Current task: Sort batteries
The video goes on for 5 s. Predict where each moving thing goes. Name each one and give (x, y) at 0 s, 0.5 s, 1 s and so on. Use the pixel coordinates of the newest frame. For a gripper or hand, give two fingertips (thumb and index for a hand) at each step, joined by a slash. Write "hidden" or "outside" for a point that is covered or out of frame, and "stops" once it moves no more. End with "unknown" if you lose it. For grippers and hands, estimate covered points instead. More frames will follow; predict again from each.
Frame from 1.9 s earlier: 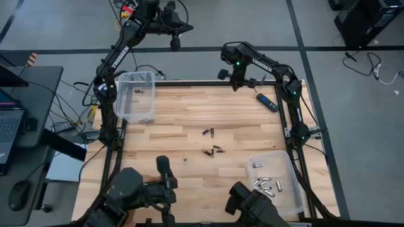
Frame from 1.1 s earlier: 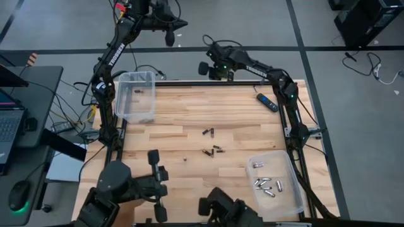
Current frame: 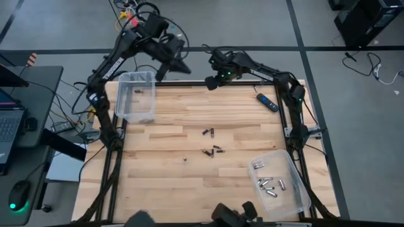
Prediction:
robot's left gripper: (189, 72)/(189, 72) (175, 80)/(175, 80) (160, 94)/(160, 94) (154, 95)/(154, 95) (152, 89)/(152, 89) (147, 84)/(147, 84) (141, 79)/(141, 79) (137, 75)/(137, 75) stops
robot's right gripper: (218, 85)/(218, 85) (238, 77)/(238, 77) (247, 80)/(247, 80) (247, 81)/(247, 81) (228, 66)/(228, 66) (215, 50)/(215, 50) (215, 24)/(215, 24) (261, 64)/(261, 64) (260, 83)/(260, 83) (254, 83)/(254, 83) (241, 81)/(241, 81)

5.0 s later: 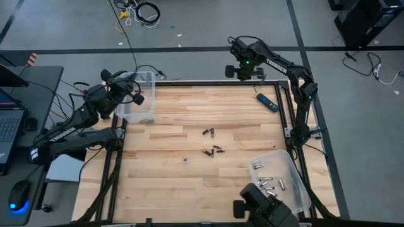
robot's left gripper: (136, 73)/(136, 73) (135, 71)/(135, 71) (135, 72)/(135, 72) (136, 73)/(136, 73) (136, 73)/(136, 73) (136, 73)/(136, 73) (136, 73)/(136, 73) (136, 73)/(136, 73) (137, 75)/(137, 75) (144, 80)/(144, 80) (157, 82)/(157, 82)
robot's right gripper: (241, 81)/(241, 81) (223, 67)/(223, 67) (227, 81)/(227, 81) (226, 81)/(226, 81) (205, 83)/(205, 83) (194, 79)/(194, 79) (231, 63)/(231, 63) (262, 66)/(262, 66) (259, 79)/(259, 79) (256, 80)/(256, 80) (269, 119)/(269, 119)

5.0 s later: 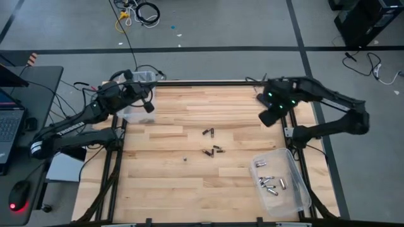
clear plastic bin with silver batteries: (280, 182) (280, 182) (280, 182) (278, 180) (263, 167) (247, 154) stops
silver battery: (255, 89) (255, 89) (255, 89) (255, 89) (255, 89) (255, 89) hidden (255, 89) (252, 89) (240, 91) (231, 90)
silver battery: (261, 165) (261, 165) (261, 165) hidden hidden hidden (235, 138) stops
silver battery: (283, 183) (283, 183) (283, 183) (281, 181) (267, 170) (254, 158) stops
silver battery: (273, 192) (273, 192) (273, 192) (271, 190) (257, 178) (244, 165) (245, 160) (246, 158) (247, 154) stops
silver battery: (270, 178) (270, 178) (270, 178) (268, 176) (255, 165) (242, 151) (242, 143) stops
silver battery: (261, 180) (261, 180) (261, 180) (260, 179) (248, 168) (235, 156) (229, 148) stops
silver battery: (265, 182) (265, 182) (265, 182) (264, 181) (252, 169) (238, 156) (232, 148) stops
silver battery: (271, 187) (271, 187) (271, 187) (269, 185) (256, 173) (240, 159) (232, 152) stops
hand on the right: outside outside outside outside outside outside outside outside (279, 221)/(287, 218) (274, 220)/(283, 216) (269, 217)/(279, 215)
robot's left gripper: (157, 82)/(157, 82) (162, 80)/(162, 80) (168, 85)/(168, 85) (170, 91)/(170, 91) (170, 90)/(170, 90) (170, 90)/(170, 90) (170, 90)/(170, 90) (169, 88)/(169, 88) (165, 81)/(165, 81) (163, 77)/(163, 77) (163, 78)/(163, 78)
robot's right gripper: (269, 119)/(269, 119) (270, 146)/(270, 146) (274, 162)/(274, 162) (261, 160)/(261, 160) (241, 152)/(241, 152) (229, 132)/(229, 132) (243, 93)/(243, 93) (250, 86)/(250, 86) (256, 86)/(256, 86) (249, 91)/(249, 91) (244, 79)/(244, 79)

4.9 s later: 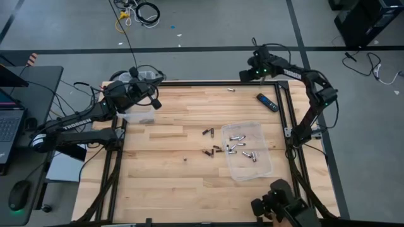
silver battery: (231, 90) hidden (225, 100) (228, 107) hidden hidden hidden hidden hidden hidden hidden
hand on the right: (272, 216)/(282, 214) (258, 220)/(267, 218) outside outside outside outside outside outside outside outside outside
robot's left gripper: (163, 78)/(163, 78) (166, 79)/(166, 79) (166, 79)/(166, 79) (166, 81)/(166, 81) (166, 83)/(166, 83) (166, 83)/(166, 83) (166, 83)/(166, 83) (166, 83)/(166, 83) (166, 83)/(166, 83) (169, 86)/(169, 86) (184, 109)/(184, 109)
robot's right gripper: (247, 77)/(247, 77) (235, 85)/(235, 85) (226, 94)/(226, 94) (225, 99)/(225, 99) (232, 118)/(232, 117) (232, 122)/(231, 118) (231, 120)/(229, 116) (229, 118)/(229, 117) (225, 107)/(225, 107) (243, 118)/(243, 118) (246, 144)/(247, 139)

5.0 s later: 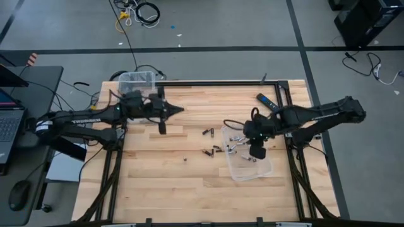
clear plastic bin with silver batteries: (247, 151) (247, 151) (246, 151) (245, 151) (245, 151) (249, 151) (255, 152) stops
silver battery: (235, 138) (235, 138) (235, 138) (235, 138) (235, 138) (238, 139) (244, 140) (246, 140) (246, 140) (246, 140) hidden
silver battery: (254, 156) hidden hidden (254, 156) (254, 156) (256, 158) hidden hidden hidden (261, 161) (261, 161)
silver battery: (246, 157) (243, 166) (242, 171) (241, 174) (241, 174) (242, 174) (245, 175) stops
silver battery: (241, 144) (241, 143) hidden (241, 143) (241, 143) (244, 143) (249, 144) hidden hidden hidden hidden
silver battery: (229, 148) (229, 148) (229, 148) (229, 148) (229, 148) (232, 148) (238, 149) stops
silver battery: (232, 148) (232, 148) (232, 148) (232, 148) (232, 148) (236, 148) (242, 150) hidden hidden hidden (245, 151)
silver battery: (232, 152) (232, 152) (232, 152) (232, 152) (232, 152) (236, 152) (241, 155) hidden hidden hidden (243, 158)
robot's left gripper: (184, 109)/(184, 109) (200, 134)/(200, 134) (203, 137)/(203, 137) (211, 135)/(211, 135) (218, 136)/(218, 136) (228, 136)/(228, 136) (235, 139)/(235, 139) (222, 132)/(222, 132) (185, 149)/(185, 149) (180, 151)/(180, 152) (177, 150)/(176, 155)
robot's right gripper: (246, 144)/(247, 139) (233, 147)/(234, 141) (231, 148)/(233, 142) (234, 153)/(235, 147) (236, 157)/(237, 151) (237, 156)/(239, 150) (238, 153)/(239, 148) (238, 138)/(241, 134) (234, 135)/(236, 130) (229, 133)/(232, 128) (226, 130)/(228, 125)

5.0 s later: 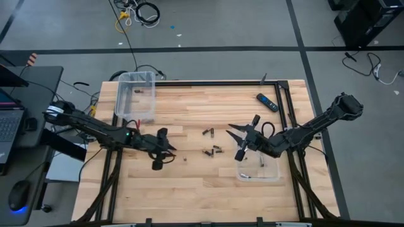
small dark battery: (185, 159) (185, 159) (185, 159) (185, 158) (186, 156) (174, 120) hidden hidden hidden hidden hidden
robot's left gripper: (177, 150)/(176, 155) (181, 150)/(180, 159) (188, 153)/(186, 162) (188, 156)/(187, 160) (188, 155)/(188, 156) (175, 118)/(175, 119) (139, 85)/(140, 85) (136, 87)/(140, 90) (139, 86)/(145, 92) (157, 93)/(161, 101) (157, 93)/(161, 102)
robot's right gripper: (226, 130)/(228, 125) (223, 129)/(225, 125) (223, 131)/(225, 126) (223, 131)/(225, 126) (223, 131)/(225, 127) (223, 132)/(225, 127) (222, 134)/(224, 129) (222, 136)/(224, 131) (222, 134)/(223, 129) (220, 118)/(222, 114) (209, 117)/(209, 113)

